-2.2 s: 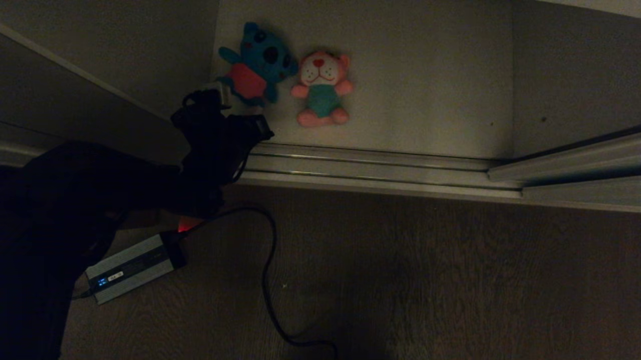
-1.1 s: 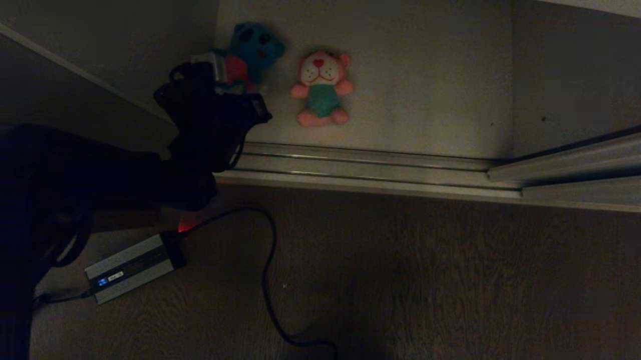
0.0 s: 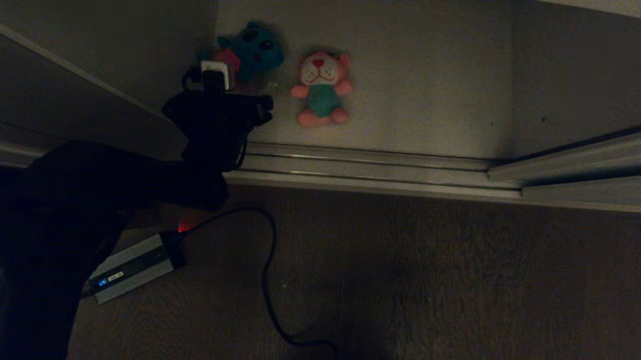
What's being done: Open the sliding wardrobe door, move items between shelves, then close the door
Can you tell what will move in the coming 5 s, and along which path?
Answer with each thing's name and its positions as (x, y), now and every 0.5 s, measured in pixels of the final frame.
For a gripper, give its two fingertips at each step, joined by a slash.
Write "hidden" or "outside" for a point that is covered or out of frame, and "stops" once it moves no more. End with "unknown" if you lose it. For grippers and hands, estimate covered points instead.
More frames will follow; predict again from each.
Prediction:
black robot gripper: (223, 85)/(272, 85) (213, 74)/(265, 73) (208, 80)/(256, 78) (210, 84)/(255, 82) (209, 87)/(254, 83) (209, 89)/(253, 84) (213, 88)/(250, 83) (223, 85)/(242, 83) (225, 81)/(235, 79) (214, 81)/(243, 75) (210, 81)/(253, 74)

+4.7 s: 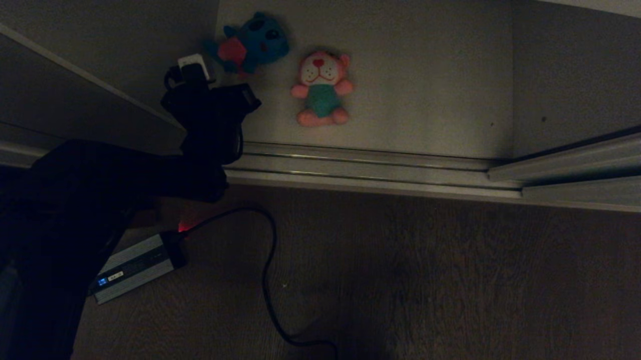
blue koala plush toy: (248, 46) (248, 46) (248, 46) (248, 59) (248, 67) (244, 73) (242, 72) (246, 66) stops
black robot gripper: (207, 81)/(249, 74) (212, 81)/(256, 74) (217, 81)/(262, 73) (220, 78)/(266, 70) (221, 76)/(266, 69) (221, 85)/(265, 80) (226, 88)/(256, 85) (236, 87)/(245, 86) (236, 82)/(247, 82) (231, 79)/(252, 80) (216, 81)/(260, 85)

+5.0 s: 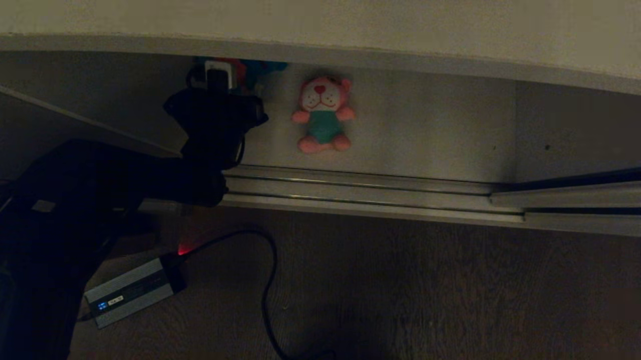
black robot gripper: (216, 81)/(260, 85) (218, 70)/(264, 80) (223, 67)/(269, 83) (229, 72)/(274, 90) (231, 74)/(276, 94) outside outside outside outside outside outside

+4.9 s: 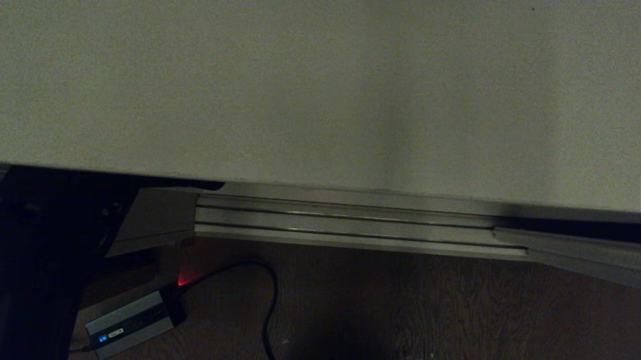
blue koala plush toy: hidden hidden (260, 86) (257, 83) (254, 100) (247, 128) (203, 147) (76, 176) (16, 244) (4, 328) (17, 353)
black robot gripper: outside outside (258, 73)/(275, 78) (255, 72)/(273, 76) (250, 85)/(268, 92) (245, 111)/(263, 120) (205, 123)/(227, 137) (73, 138)/(104, 157) outside outside outside

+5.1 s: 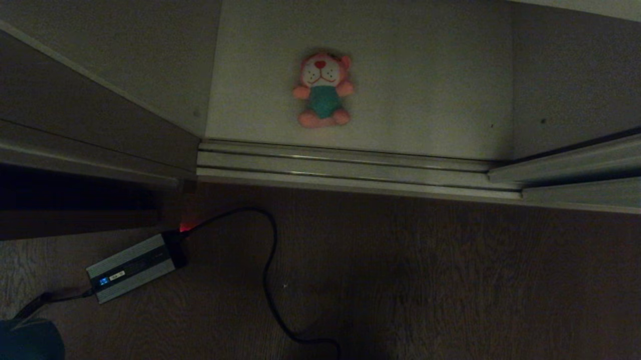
blue koala plush toy: (20, 354) (45, 358) (47, 358) (50, 359) (50, 359) (50, 359) (48, 359) (48, 359) (13, 336) (1, 149) (98, 41)

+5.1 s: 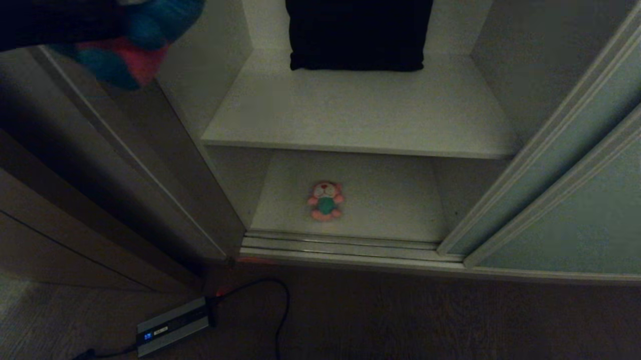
blue koala plush toy: (130, 22) (248, 73) (272, 100) (272, 94) (272, 90) (272, 91) (275, 91) stops
black robot gripper: (135, 0)/(156, 1) (252, 54)/(270, 63) (270, 84)/(288, 91) (270, 80)/(289, 86) (268, 77)/(290, 82) (254, 75)/(294, 83) (248, 70)/(292, 78) (232, 41)/(281, 51) (182, 12)/(243, 37) outside outside

